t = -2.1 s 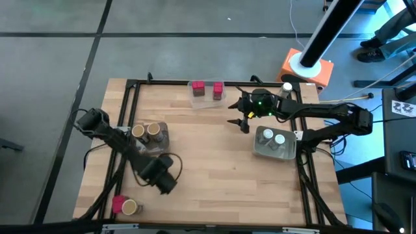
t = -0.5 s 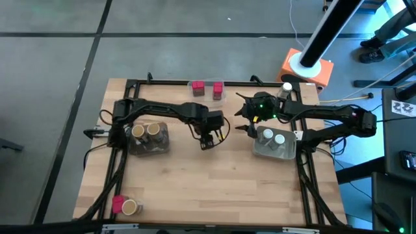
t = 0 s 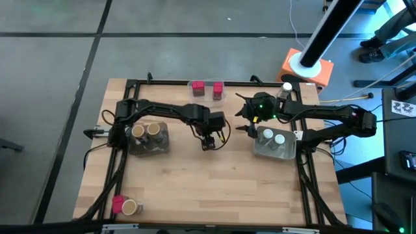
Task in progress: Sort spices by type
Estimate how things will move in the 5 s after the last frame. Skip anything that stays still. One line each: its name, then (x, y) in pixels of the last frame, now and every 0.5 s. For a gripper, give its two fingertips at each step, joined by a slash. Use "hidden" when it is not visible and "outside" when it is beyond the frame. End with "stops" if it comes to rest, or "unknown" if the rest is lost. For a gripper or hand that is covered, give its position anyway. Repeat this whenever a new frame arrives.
white-capped spice jar: hidden (207, 136) (207, 136) (207, 136) (207, 136) (208, 136) (213, 134) (218, 131) (229, 135) (246, 142) (263, 142)
robot's left gripper: (208, 131)/(211, 141) (195, 122)/(197, 135) (190, 126)/(191, 139) (190, 132)/(190, 145) stops
robot's right gripper: (236, 128)/(236, 116) (234, 127)/(235, 115) (225, 129)/(224, 117) (211, 133)/(210, 120) (206, 137)/(207, 125) (204, 138)/(205, 127) (204, 137)/(204, 130) (209, 133)/(210, 126) (224, 136)/(225, 127) (242, 145)/(243, 136) (259, 146)/(262, 138)

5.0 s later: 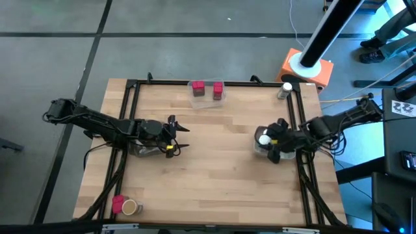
robot's left gripper: (190, 132)/(189, 145) (190, 132)/(189, 145) (190, 132)/(189, 145) (190, 132)/(189, 145) (190, 132)/(189, 145) (190, 124)/(191, 137) (190, 120)/(192, 133) stops
robot's right gripper: (259, 146)/(262, 138) (258, 146)/(262, 138) (257, 146)/(261, 138) (257, 146)/(263, 136) (257, 128)/(266, 117) (263, 100)/(275, 92) (273, 90)/(285, 83) (275, 88)/(287, 83) (278, 86)/(290, 80) (279, 92)/(291, 86) (278, 93)/(289, 87)

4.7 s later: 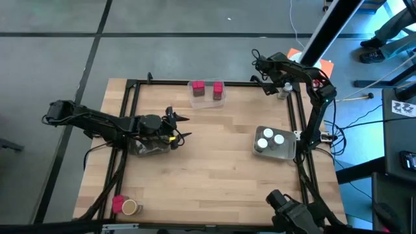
white-capped spice jar: (285, 91) (281, 92) (277, 92) (273, 93) (271, 93) hidden hidden hidden hidden hidden hidden
robot's right gripper: (279, 93)/(291, 86) (275, 94)/(287, 87) (268, 88)/(279, 81) (269, 93)/(279, 85) (267, 97)/(277, 91) (267, 95)/(273, 91) (263, 95)/(268, 90) (261, 103)/(266, 97) (262, 120)/(266, 113) (267, 135)/(271, 128) (272, 148)/(277, 140)

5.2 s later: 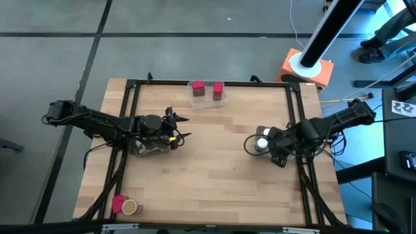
robot's left gripper: (189, 121)/(191, 133) (189, 121)/(191, 133) (189, 121)/(191, 133) (189, 121)/(191, 133) (189, 121)/(191, 133) (190, 120)/(192, 133) (188, 129)/(189, 142) (174, 146)/(174, 160) (150, 174)/(152, 187) (131, 196)/(134, 209) (128, 197)/(131, 211)
robot's right gripper: (275, 151)/(280, 144) (279, 153)/(283, 146) (275, 154)/(279, 146) (273, 156)/(278, 148) (273, 154)/(280, 143) (250, 148)/(256, 135) (227, 150)/(229, 137) (217, 152)/(219, 139) (212, 150)/(215, 137) (210, 148)/(213, 135) (210, 146)/(213, 134)

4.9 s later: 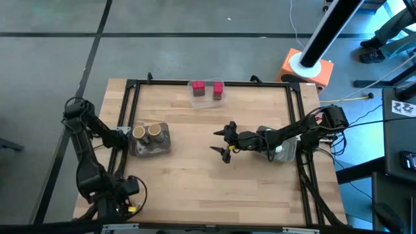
tan-lidded spice jar: (132, 207) (132, 207) (132, 208) (132, 208) (132, 209) (133, 211) (134, 208) (138, 199) (141, 177) hidden hidden
robot's left gripper: (127, 196)/(130, 210) (132, 195)/(134, 209) (131, 193)/(133, 208) (129, 200)/(131, 219) (129, 201)/(130, 220) (132, 203)/(133, 221) (133, 198)/(137, 212) (137, 191)/(140, 203) (139, 169)/(142, 181) (140, 143)/(144, 154) (138, 134)/(143, 144)

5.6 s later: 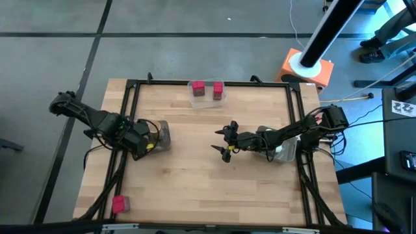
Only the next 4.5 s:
robot's left gripper: (140, 135)/(145, 145) (140, 138)/(145, 148) (139, 140)/(144, 150) (140, 139)/(145, 151) (140, 137)/(145, 150) (159, 155)/(158, 170) (178, 166)/(175, 182) (155, 185)/(155, 193) (116, 210)/(116, 211) (115, 205)/(115, 205)

